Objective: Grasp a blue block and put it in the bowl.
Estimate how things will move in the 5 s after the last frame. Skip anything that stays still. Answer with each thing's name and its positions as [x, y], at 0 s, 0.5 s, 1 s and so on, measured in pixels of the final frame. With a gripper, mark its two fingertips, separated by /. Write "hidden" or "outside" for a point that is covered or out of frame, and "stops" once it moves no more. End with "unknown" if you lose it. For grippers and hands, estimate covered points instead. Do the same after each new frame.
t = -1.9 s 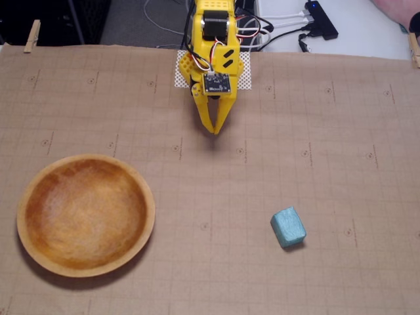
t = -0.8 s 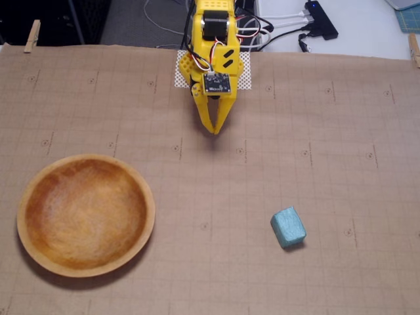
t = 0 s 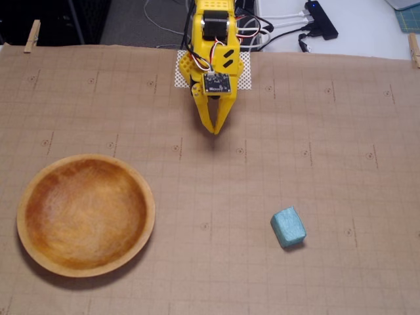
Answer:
gripper: [214, 135]/[214, 135] [216, 119]/[216, 119] [220, 99]/[220, 99] [266, 136]/[266, 136] [279, 198]/[279, 198] [272, 201]/[221, 213] [269, 197]/[208, 212] [285, 199]/[227, 218] [297, 207]/[240, 228] [302, 198]/[238, 226] [307, 192]/[248, 223]

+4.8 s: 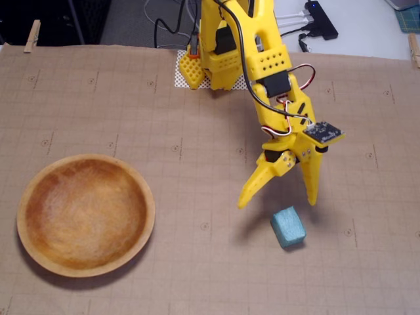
blue block: [288, 227] [288, 227] [288, 227] [288, 227] [290, 227] [293, 226] [297, 225] [299, 223] [300, 221] [282, 210] [251, 192]
gripper: [309, 195]/[248, 226] [308, 193]/[248, 224] [305, 205]/[243, 232] [304, 215]/[239, 240] [305, 216]/[241, 241] [308, 229]/[272, 244] [308, 231]/[290, 238] [307, 231]/[293, 236] [308, 227]/[294, 233] [312, 226]/[298, 232] [318, 183]/[301, 189]

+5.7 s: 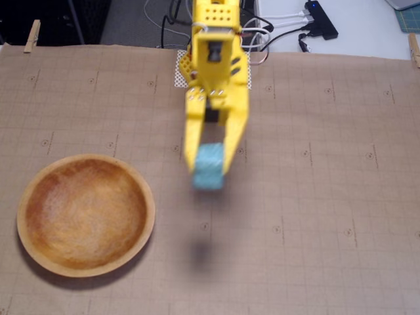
blue block: [209, 167] [170, 184] [131, 200] [92, 217] [79, 209] [89, 208] [85, 205] [78, 202] [72, 200] stops
gripper: [217, 177]/[197, 177] [169, 213]/[151, 210] [141, 231]/[124, 226] [96, 230]/[82, 223] [82, 222]/[69, 214] [96, 220]/[82, 213] [96, 220]/[83, 212] [97, 218]/[61, 199] [97, 218]/[59, 198] [101, 213]/[64, 193] [113, 185]/[67, 166]

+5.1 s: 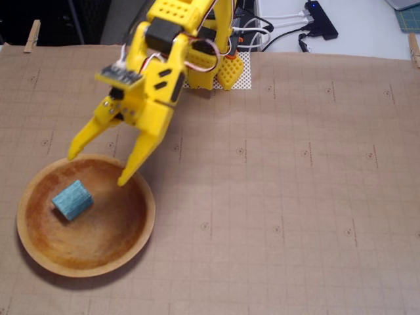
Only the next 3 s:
gripper: [122, 182]/[73, 163] [168, 167]/[131, 159] [199, 133]/[199, 133] [219, 134]/[219, 134] [216, 147]/[216, 147] [214, 139]/[214, 139] [214, 135]/[214, 135]

